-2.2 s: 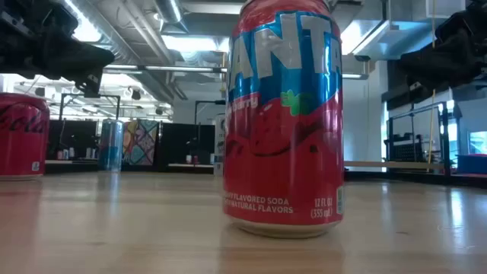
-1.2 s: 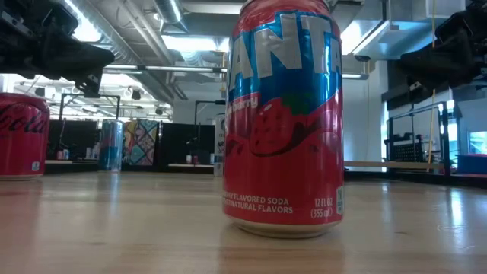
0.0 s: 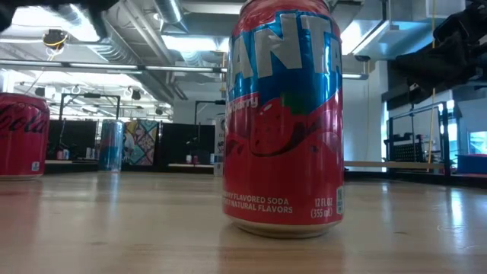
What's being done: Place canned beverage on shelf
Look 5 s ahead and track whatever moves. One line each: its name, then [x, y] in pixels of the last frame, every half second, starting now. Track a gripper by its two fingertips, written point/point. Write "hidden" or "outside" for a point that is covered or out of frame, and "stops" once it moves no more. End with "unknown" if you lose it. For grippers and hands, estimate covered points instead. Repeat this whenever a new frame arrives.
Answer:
robot's left gripper: outside outside [227, 18]/outside [251, 70]/[264, 53] [249, 105]/[268, 95] [244, 124]/[263, 116] [245, 127]/[261, 121] [238, 137]/[257, 131] [253, 89]/[264, 77] [277, 21]/[289, 5] [280, 52]/[290, 41]
robot's right gripper: [395, 57]/[391, 61] [393, 19]/[390, 25] outside outside outside outside outside outside outside outside/[385, 3] [369, 34]/[369, 38]

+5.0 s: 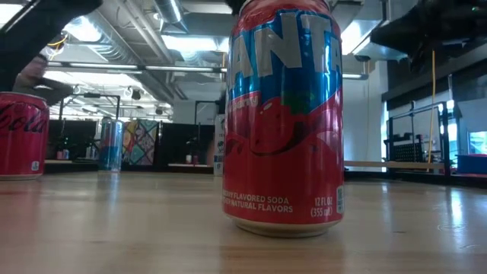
robot's left gripper: [280, 52]/[290, 41] [286, 82]/[292, 74] [289, 53]/[291, 39] [296, 46]/[296, 31] [297, 45]/[296, 32] [279, 50]/[279, 38] [248, 18]/outside [236, 11]/outside [236, 11]/outside [236, 11]/outside [233, 17]/outside
robot's right gripper: [369, 34]/[369, 38] [364, 49]/[364, 53] [338, 36]/[340, 46] [312, 36]/[308, 57] [291, 46]/[290, 64] [290, 55]/[289, 67] [281, 84]/[286, 92] [271, 110]/[276, 118] [266, 128]/[271, 134] [265, 133]/[274, 141] [278, 110]/[285, 118]

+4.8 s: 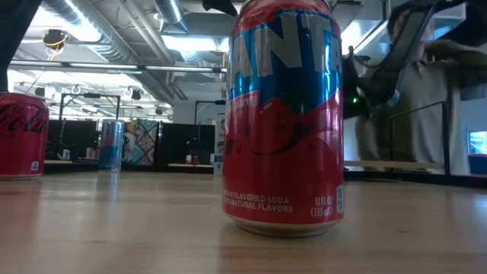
red Coca-Cola can: [18, 136] [18, 136] [18, 136] [18, 136] [18, 136] [18, 136] [34, 127] [115, 82] [195, 37] [227, 59] hidden
robot's left gripper: [235, 12]/outside [235, 17]/[239, 5] [211, 15]/outside [108, 35]/[118, 17] [53, 83]/[58, 76] [31, 95]/[23, 87] [23, 116]/[7, 112] [70, 81]/[69, 68] [184, 27]/[189, 3] [217, 55]/[228, 37] [241, 115]/[253, 106]
robot's right gripper: [268, 120]/[276, 127] [304, 84]/[311, 94] [332, 45]/[334, 68] [340, 25]/[336, 57] [341, 19]/[339, 53] [340, 19]/[339, 54] [338, 21]/[339, 55] [337, 24]/[339, 56] outside/[313, 35] [314, 22]/[309, 49] [364, 66]/[357, 80]

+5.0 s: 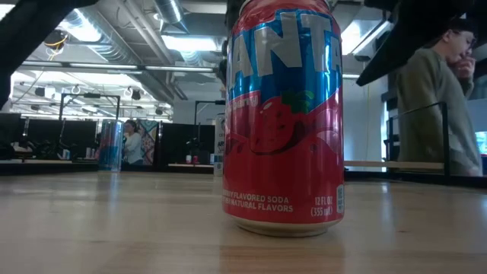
robot's left gripper: [241, 115]/[253, 106] [244, 112]/[260, 91] [220, 35]/[214, 7] [122, 22]/outside [111, 6]/outside [113, 5]/outside outside outside outside stops
robot's right gripper: [364, 66]/[357, 80] [365, 57]/[359, 75] [319, 10]/[317, 44] [247, 64]/[260, 86] [239, 112]/[256, 122] [260, 68]/[270, 83] [273, 93]/[278, 100] [272, 108]/[275, 113] [267, 111]/[270, 115] [267, 108]/[271, 112] [277, 53]/[282, 66]

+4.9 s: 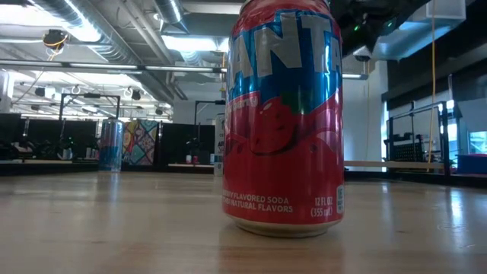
slim white and blue can: hidden hidden hidden hidden hidden hidden [462, 116] [381, 75] hidden hidden hidden
robot's left gripper: outside outside outside outside outside outside outside outside [140, 4]/outside stops
robot's right gripper: [272, 72]/[278, 80] outside/[323, 14] [430, 10]/[451, 31] [471, 46]/outside outside outside [468, 67]/[482, 76] [363, 46]/[374, 54] [319, 88]/[329, 91] [310, 98]/[319, 101] [309, 102]/[320, 105]

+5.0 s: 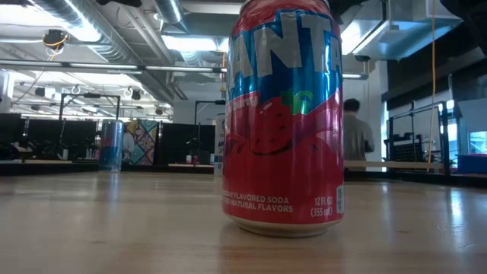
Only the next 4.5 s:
robot's left gripper: [140, 4]/outside [140, 4]/outside [140, 4]/outside [140, 4]/outside [155, 9]/outside [208, 45]/[221, 22] [221, 92]/[231, 81] [225, 118]/[233, 110] [224, 123]/[231, 117] [227, 121]/[231, 117]
robot's right gripper: [309, 102]/[320, 105] [303, 102]/[314, 106] [298, 100]/[312, 106] [306, 104]/[317, 105] [314, 61]/[323, 68] [335, 32]/[339, 45] [340, 31]/[342, 43] [334, 44]/[339, 53] [333, 50]/[337, 58] [332, 49]/[337, 58]

